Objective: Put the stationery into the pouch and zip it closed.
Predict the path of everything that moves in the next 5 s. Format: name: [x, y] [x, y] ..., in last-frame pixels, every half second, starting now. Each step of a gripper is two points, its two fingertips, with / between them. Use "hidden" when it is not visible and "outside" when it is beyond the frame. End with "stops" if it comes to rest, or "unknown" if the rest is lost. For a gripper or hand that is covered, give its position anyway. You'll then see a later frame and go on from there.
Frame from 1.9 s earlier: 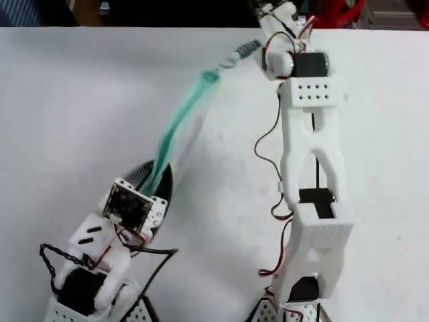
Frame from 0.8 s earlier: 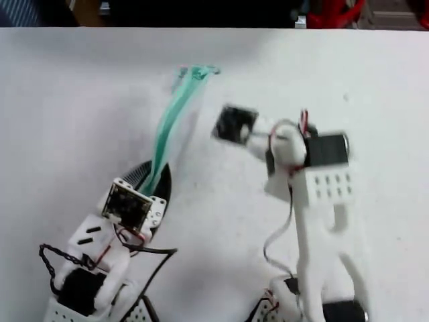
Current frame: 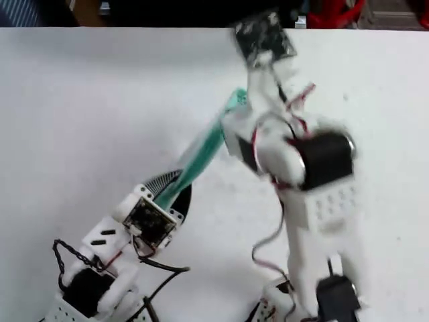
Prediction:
clear zip pouch with mint green trim: [202, 146] [201, 146] [200, 146] [230, 138] [263, 134] [247, 150] [212, 165] [211, 169] stops
left gripper: [184, 170]/[191, 176] [184, 170]/[191, 176] [183, 168]/[190, 174] [170, 169]/[195, 182] [147, 161]/[175, 169] [142, 156]/[171, 162] [143, 157]/[169, 162] [127, 155]/[143, 158] [97, 153]/[102, 154] [88, 162]/[92, 163] [95, 178]/[98, 179]
right gripper: [239, 115]/[279, 103] [224, 117]/[261, 118] [219, 113]/[229, 114] [254, 96]/[260, 96] [297, 105]/[303, 104] [290, 127]/[296, 124] [262, 139]/[270, 134] [289, 142]/[302, 136] [305, 140]/[318, 135] [288, 173]/[299, 169] [289, 209]/[294, 206]

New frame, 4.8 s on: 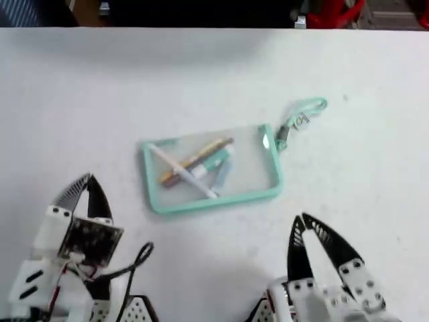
left gripper: [89, 173]/[92, 174] [103, 185]/[107, 186] [115, 197]/[119, 198] [119, 211]/[123, 212] stops
right gripper: [298, 215]/[303, 213] [276, 200]/[281, 197] [259, 193]/[264, 190] [261, 222]/[265, 219] stops

